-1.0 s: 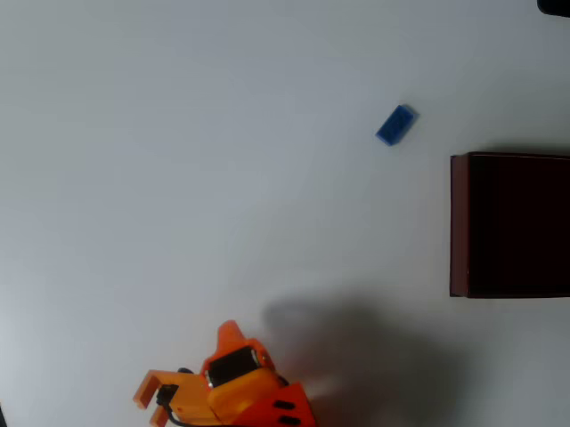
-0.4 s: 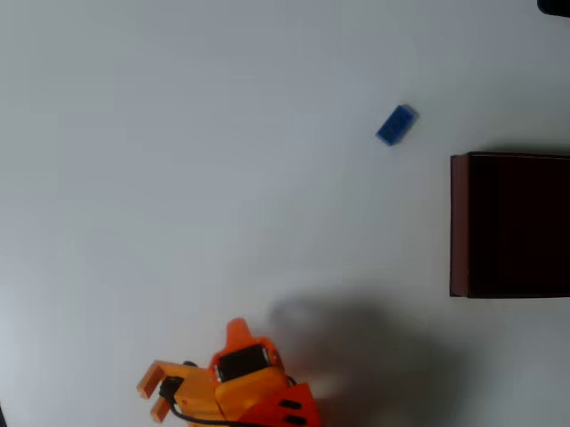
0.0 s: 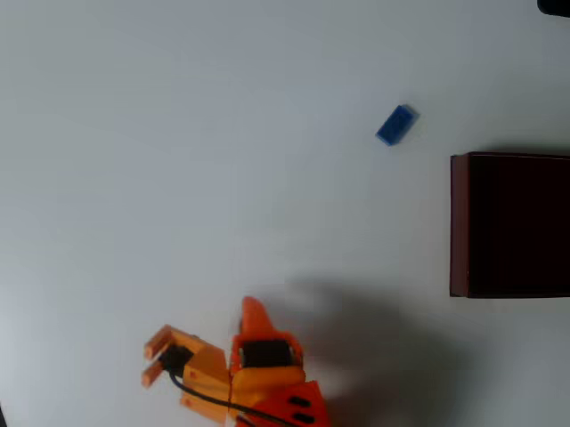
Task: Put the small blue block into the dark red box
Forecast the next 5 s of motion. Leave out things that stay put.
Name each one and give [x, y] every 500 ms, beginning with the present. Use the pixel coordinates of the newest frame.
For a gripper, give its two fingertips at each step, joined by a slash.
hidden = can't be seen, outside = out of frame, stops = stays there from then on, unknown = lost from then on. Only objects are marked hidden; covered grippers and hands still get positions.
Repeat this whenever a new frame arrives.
gripper: [248, 320]/[251, 306] [311, 315]/[350, 304] [330, 299]/[368, 313] [332, 232]/[364, 259] [341, 183]/[374, 208] [351, 158]/[385, 181] [358, 144]/[391, 167] [360, 139]/[392, 160] [366, 124]/[400, 145] [389, 125]/[398, 130] [434, 184]/[444, 190]

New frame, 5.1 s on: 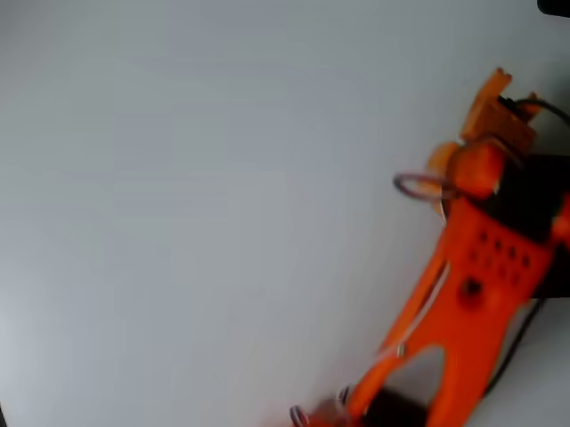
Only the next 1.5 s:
gripper: [445, 194]/[456, 200] [520, 236]/[530, 240] [524, 244]/[553, 241] [398, 237]/[399, 236]

